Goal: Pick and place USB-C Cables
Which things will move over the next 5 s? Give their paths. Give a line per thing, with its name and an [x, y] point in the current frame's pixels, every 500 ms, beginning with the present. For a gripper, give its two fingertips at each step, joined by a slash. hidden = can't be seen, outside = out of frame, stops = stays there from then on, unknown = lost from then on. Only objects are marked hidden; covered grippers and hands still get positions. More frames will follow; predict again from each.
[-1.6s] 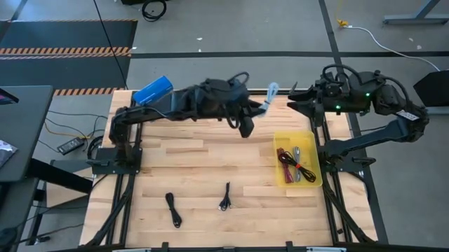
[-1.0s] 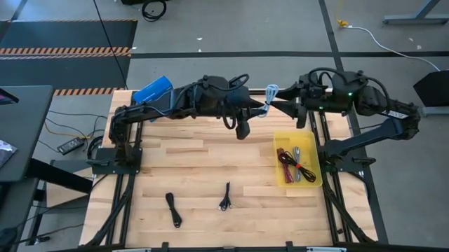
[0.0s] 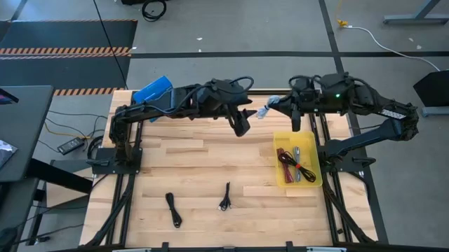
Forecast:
white coiled cable: [269, 106] [288, 141] [298, 168] [295, 173] [292, 173] stops
short black cable bundle: [225, 197] [225, 197] [225, 197] [225, 197] [225, 197] [225, 197] [225, 197] [227, 197] [234, 197] [241, 185] [243, 158]
robot's left gripper: [251, 101]/[255, 110] [243, 104]/[249, 115] [245, 118]/[250, 128] [241, 144]/[247, 155] [229, 168]/[237, 174] [222, 181]/[231, 185] [225, 188]/[234, 191] [222, 192]/[231, 195] [231, 196]/[232, 197] [246, 183]/[246, 184] [243, 151]/[243, 151]
robot's right gripper: [269, 105]/[269, 104] [298, 142]/[299, 141] [296, 161]/[296, 161] [293, 171]/[294, 170] [288, 173]/[293, 169] [286, 172]/[290, 169] [287, 173]/[291, 170] [283, 170]/[286, 168] [281, 168]/[284, 167] [272, 158]/[271, 158] [270, 142]/[266, 141]

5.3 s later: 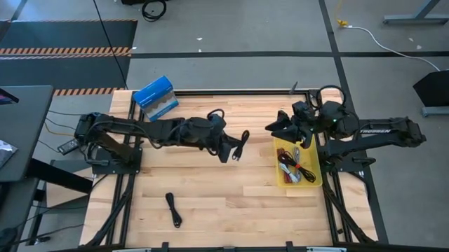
short black cable bundle: [241, 146] [241, 144] [241, 142] [241, 141] [242, 145] [242, 146] [241, 147] [243, 149] [256, 154] [274, 160] [290, 165]
robot's left gripper: [241, 142]/[241, 143] [244, 136]/[244, 137] [244, 135]/[244, 136] [241, 138]/[242, 138] [242, 142]/[242, 143] [242, 143]/[242, 144] [242, 145]/[242, 146] [237, 146]/[238, 148] [229, 141]/[231, 147] [219, 137]/[221, 143] [189, 154]/[193, 159]
robot's right gripper: [272, 132]/[266, 127] [261, 135]/[256, 129] [255, 136]/[251, 131] [257, 138]/[253, 133] [256, 137]/[253, 131] [254, 139]/[251, 134] [247, 139]/[243, 134] [242, 136]/[242, 135] [245, 145]/[244, 145] [266, 153]/[267, 153] [291, 160]/[293, 159]

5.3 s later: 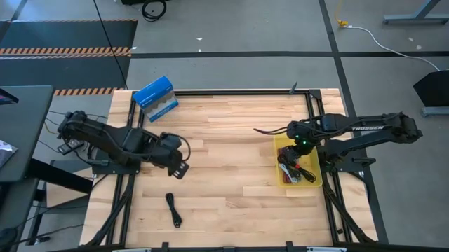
long black cable bundle: [173, 210] [173, 210] [173, 210] [173, 210] [173, 210] [173, 210] [173, 210] [199, 211] [239, 179] [260, 149] [263, 148]
robot's left gripper: [176, 161]/[181, 165] [165, 186]/[172, 189] [165, 206]/[173, 208] [176, 213]/[183, 212] [167, 212]/[175, 211] [172, 214]/[179, 213] [173, 215]/[180, 214] [199, 213]/[202, 214] [241, 184]/[244, 185] [257, 153]/[259, 156] [259, 153]/[260, 156]
robot's right gripper: [289, 159]/[293, 157] [285, 158]/[290, 156] [280, 160]/[285, 157] [284, 171]/[288, 167] [285, 174]/[289, 170] [285, 174]/[289, 170] [286, 175]/[290, 171] [284, 175]/[288, 171] [284, 175]/[288, 171] [275, 170]/[272, 165] [274, 139]/[272, 134]

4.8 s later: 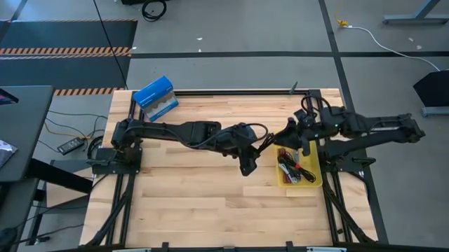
long black cable bundle: [262, 148] [265, 148] [280, 160] [296, 165] [303, 162] [300, 158] [300, 158] [291, 157] [273, 153] [254, 147] [240, 145]
yellow plastic bin: [297, 159] [297, 159] [297, 159] [297, 159] [297, 159] [297, 159] [297, 159] [288, 159] [271, 155] [254, 150] [238, 150]
red cable bundle: [285, 166] [285, 166] [285, 166] [285, 166] [285, 166] [285, 166] [285, 166] [277, 168] [264, 167] [252, 162] [243, 162]
black cable with red tie: [297, 167] [297, 167] [297, 167] [297, 167] [297, 167] [297, 167] [297, 167] [290, 166] [275, 160] [259, 153] [248, 148]
robot's left gripper: [257, 152]/[258, 156] [262, 152]/[264, 156] [246, 146]/[250, 153] [231, 134]/[236, 142] [231, 134]/[236, 141] [222, 135]/[227, 142] [209, 125]/[215, 132] [204, 122]/[210, 130] [204, 123]/[210, 130] [207, 130]/[213, 137] [209, 138]/[215, 145]
robot's right gripper: [274, 143]/[272, 138] [268, 138]/[266, 134] [267, 144]/[267, 144] [290, 156]/[291, 156] [298, 153]/[303, 151] [277, 149]/[283, 149] [271, 160]/[277, 159] [267, 170]/[270, 169] [260, 171]/[260, 171] [253, 169]/[253, 168] [240, 170]/[240, 170]

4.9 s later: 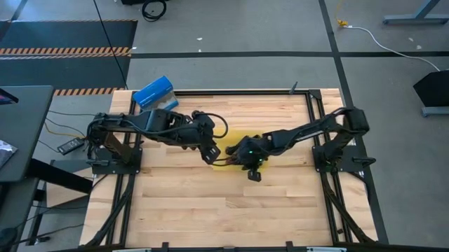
long black cable bundle: [240, 145] hidden hidden hidden [227, 142] stops
yellow plastic bin: [240, 150] [230, 149] [225, 148] [226, 147] stops
red cable bundle: [243, 162] hidden hidden hidden [233, 158] stops
black cable with red tie: [248, 148] hidden hidden hidden [236, 146] stops
robot's left gripper: [209, 137]/[215, 144] [209, 144]/[215, 151] [209, 144]/[215, 151] [209, 143]/[215, 150] [209, 143]/[215, 150] [209, 141]/[215, 148] [209, 141]/[215, 147] [209, 142]/[215, 149] [209, 141]/[215, 148] [218, 137]/[223, 145] [234, 134]/[236, 141]
robot's right gripper: [244, 170]/[244, 170] [226, 170]/[226, 169] [230, 166]/[230, 166] [232, 165]/[232, 165] [232, 166]/[232, 165] [233, 167]/[233, 164] [233, 170]/[233, 166] [231, 170]/[231, 167] [231, 168]/[232, 160] [245, 161]/[246, 152] [266, 148]/[266, 139]

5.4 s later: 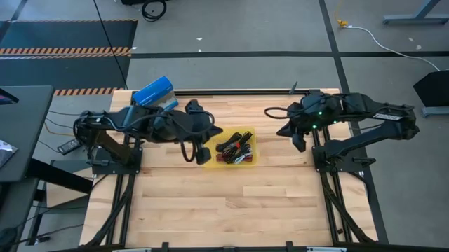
robot's left gripper: [223, 132]/[223, 132] [206, 129]/[206, 129] [196, 131]/[196, 131] [190, 138]/[190, 138] [187, 145]/[187, 145] [187, 152]/[187, 153] stops
robot's right gripper: [276, 136]/[277, 134] [287, 130]/[287, 130] [295, 124]/[295, 124] [304, 119]/[304, 119] [299, 132]/[299, 132] [289, 143]/[289, 143] [284, 141]/[284, 141] stops

